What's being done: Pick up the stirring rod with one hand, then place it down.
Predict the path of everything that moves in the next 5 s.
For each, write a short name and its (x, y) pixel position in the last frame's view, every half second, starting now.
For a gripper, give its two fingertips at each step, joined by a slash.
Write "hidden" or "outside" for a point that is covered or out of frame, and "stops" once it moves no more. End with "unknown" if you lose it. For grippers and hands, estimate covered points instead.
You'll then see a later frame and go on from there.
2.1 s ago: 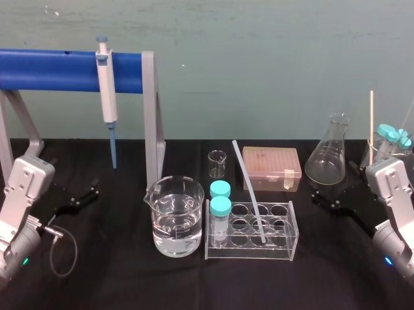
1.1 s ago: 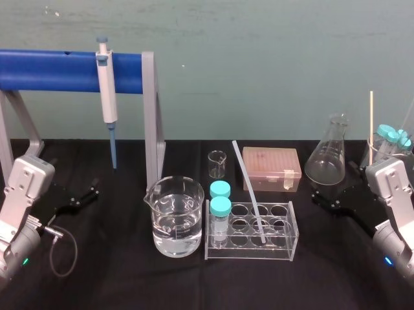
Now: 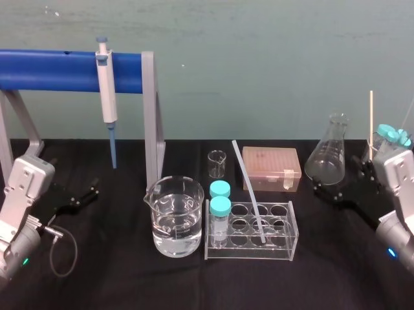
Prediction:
white translucent stirring rod: (250, 192) (250, 192) (250, 192) (250, 192) (250, 192) (250, 192) (251, 191) (252, 189) (252, 180) (269, 162) (310, 108)
robot's right gripper: (313, 176)/(349, 159) (280, 139)/(313, 121) (236, 150)/(264, 134) (222, 167)/(249, 151) (222, 171)/(249, 156) (224, 170)/(246, 157) (231, 166)/(241, 161) (236, 164)/(239, 163) (234, 159)/(236, 157) (252, 135)/(255, 133) (301, 79)/(304, 78)

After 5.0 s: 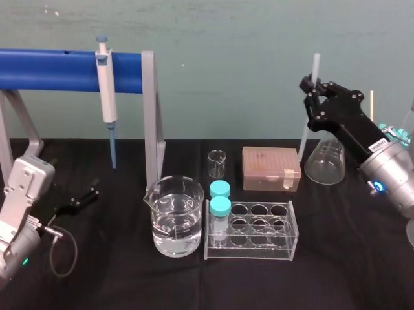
white translucent stirring rod: (310, 108) (320, 111) (318, 115) (316, 116) (315, 116) (314, 116) (314, 117) (314, 119) (298, 133) (276, 151) (265, 161)
robot's right gripper: (301, 79)/(304, 78) (313, 82)/(316, 81) (310, 86)/(314, 85) (307, 88)/(311, 86) (306, 88)/(310, 86) (306, 88)/(309, 86) (305, 89)/(309, 87) (305, 90)/(308, 89) (289, 103)/(292, 102) (263, 128)/(266, 126) (254, 136)/(256, 134)

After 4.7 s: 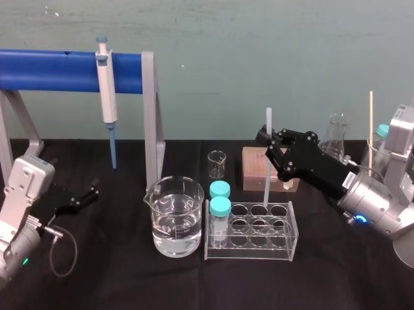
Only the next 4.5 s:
white translucent stirring rod: (268, 158) (263, 164) (257, 174) (256, 183) (258, 185) (253, 187) (250, 191) stops
robot's right gripper: (257, 133)/(259, 130) (252, 138)/(255, 136) (244, 150)/(246, 148) (243, 159)/(245, 157) (244, 162)/(246, 160) (243, 163)/(247, 159) (235, 167)/(250, 154) (251, 151)/(278, 133) (311, 148)/(346, 142) (311, 154)/(346, 149)

